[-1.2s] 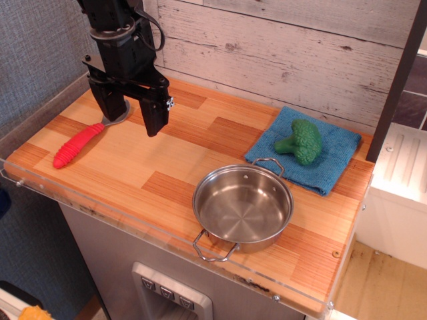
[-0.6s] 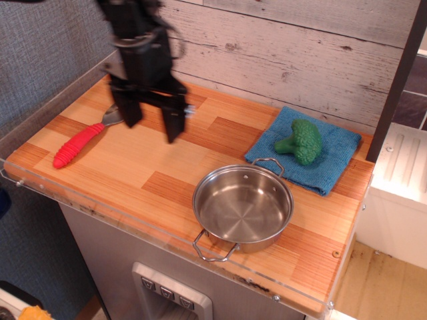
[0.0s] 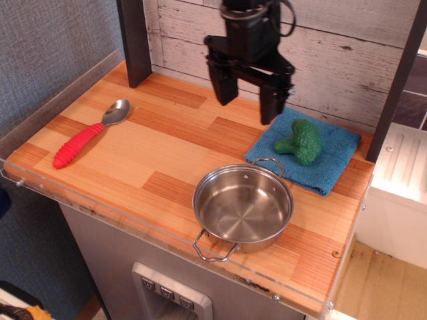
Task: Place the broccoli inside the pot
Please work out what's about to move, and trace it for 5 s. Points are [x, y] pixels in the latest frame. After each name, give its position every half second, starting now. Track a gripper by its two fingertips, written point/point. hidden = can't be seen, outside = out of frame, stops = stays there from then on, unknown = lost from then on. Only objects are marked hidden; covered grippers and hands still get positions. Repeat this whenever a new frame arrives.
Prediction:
green toy broccoli: [301, 142] [301, 142] [301, 142] [299, 142] [298, 136] [273, 150] [231, 185] [231, 210] [237, 213] stops
black robot gripper: [225, 103]/[267, 123] [258, 100]/[300, 117] [280, 121]/[323, 140] [276, 137]/[315, 155] [279, 137]/[314, 153] [254, 149]/[286, 167] [209, 179]/[240, 202] [212, 185]/[250, 214] [181, 155]/[223, 182] [132, 126]/[175, 145] [137, 127]/[177, 143]

